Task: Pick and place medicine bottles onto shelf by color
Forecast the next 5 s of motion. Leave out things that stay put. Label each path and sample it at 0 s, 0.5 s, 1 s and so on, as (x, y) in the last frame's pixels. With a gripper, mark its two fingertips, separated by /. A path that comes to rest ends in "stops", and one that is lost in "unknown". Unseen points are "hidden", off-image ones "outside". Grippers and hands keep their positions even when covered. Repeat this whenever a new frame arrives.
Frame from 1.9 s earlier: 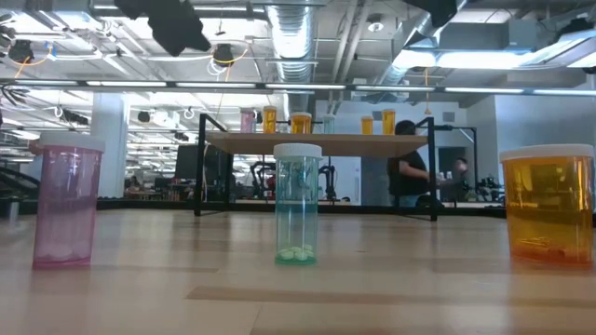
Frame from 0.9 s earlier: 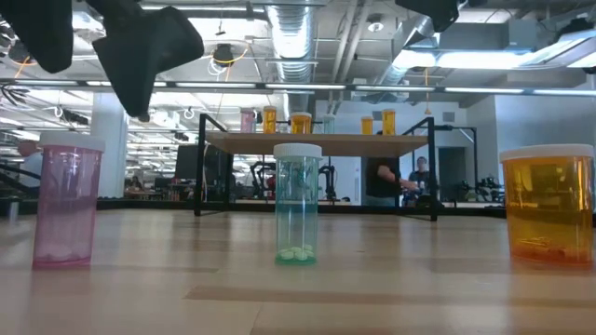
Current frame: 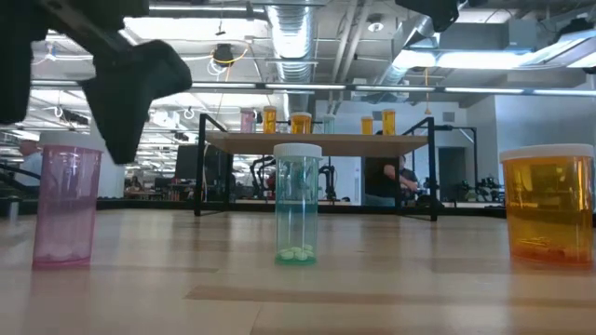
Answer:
tall pink medicine bottle: (68, 200) (68, 200) (72, 195) (184, 79) (252, 43) (278, 58) (302, 71) (299, 113) (302, 121) stops
robot's left gripper: (121, 161)/(13, 126) (120, 185)/(38, 170) (96, 182)/(62, 175) (190, 65)/(175, 53) (257, 23)/(252, 15) (270, 64)/(270, 60) (298, 68)/(299, 64) (296, 114)/(297, 112) (292, 120)/(294, 118) (291, 109)/(294, 106) (294, 26)/(296, 15)
robot's right gripper: outside/(396, 1) outside/(396, 2) outside/(396, 3) outside outside/(352, 16) outside/(348, 11) outside/(350, 19) (360, 5)/(353, 27) (361, 7)/(354, 29) stops

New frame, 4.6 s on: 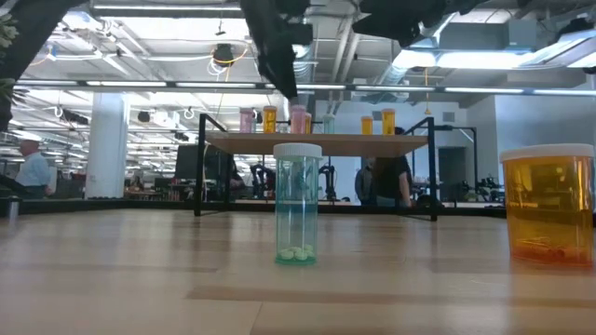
robot's left gripper: (289, 100)/(292, 97) (292, 8)/outside outside outside outside outside outside outside outside outside outside
robot's right gripper: (361, 8)/(354, 29) (366, 4)/(357, 27) outside/(361, 9) outside outside outside outside/(421, 19) (493, 68)/(471, 94) (492, 66)/(463, 92) (466, 50)/(443, 79) (481, 32)/(448, 77)

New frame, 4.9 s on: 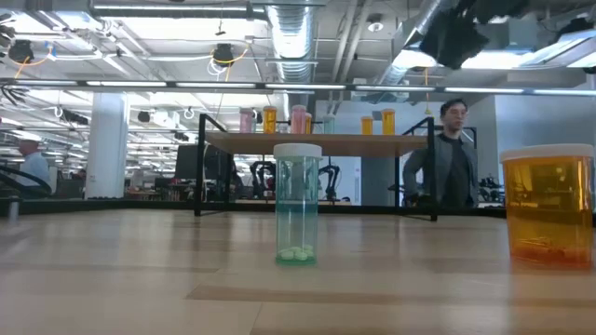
robot's right gripper: (479, 17)/(443, 63) (524, 97)/(481, 132) (563, 49)/(498, 94) outside/(524, 139) (586, 85)/(515, 128) (547, 86)/(496, 131) outside/(529, 120) (574, 73)/(508, 106) (574, 131)/(507, 149) (575, 152)/(508, 164) (550, 152)/(507, 160)

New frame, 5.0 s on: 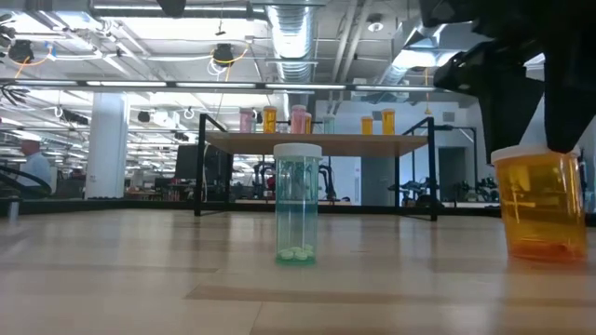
large orange medicine bottle: (540, 203) (446, 126) (382, 83) (363, 94) (344, 105) (332, 113) (332, 117) stops
robot's right gripper: (550, 152)/(507, 160) (495, 117)/(463, 125) (369, 40)/(366, 50) (336, 83)/(336, 90) (332, 105)/(334, 111) (331, 92)/(334, 99) (344, 77)/(346, 86) (392, 5)/(385, 25) (536, 17)/(500, 46) outside outside

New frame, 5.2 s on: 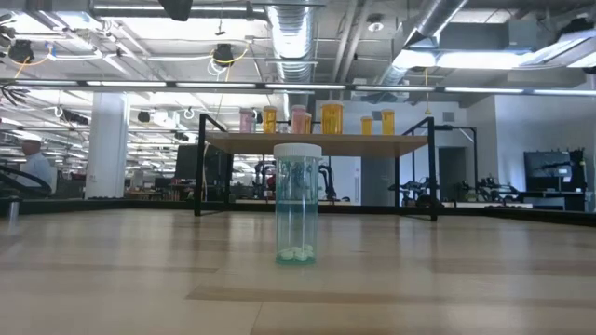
small pink medicine bottle: hidden hidden hidden (563, 93) (434, 76) (371, 96) (366, 122) stops
robot's right gripper: outside outside outside outside (408, 49)/(404, 58) (368, 87)/(368, 92) (369, 109)/(369, 113) (367, 109)/(368, 113) (387, 75)/(388, 81) outside/(395, 3) outside

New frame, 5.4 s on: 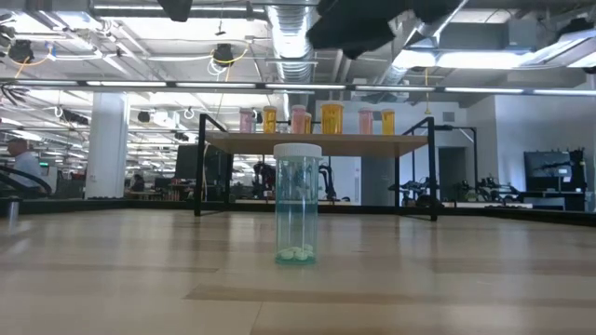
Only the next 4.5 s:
teal medicine bottle: (297, 204) (297, 204) (297, 204) (296, 204) (295, 203) (308, 171) (339, 77) (366, 67) (379, 108) (377, 125)
robot's right gripper: (361, 9)/(321, 44) (323, 114)/(287, 136) (317, 130)/(283, 152) (314, 140)/(289, 156) (309, 144)/(294, 154) (317, 121)/(305, 132) (350, 15)/(342, 28) (370, 46)/(371, 50) (379, 94)/(383, 96) (380, 121)/(384, 122)

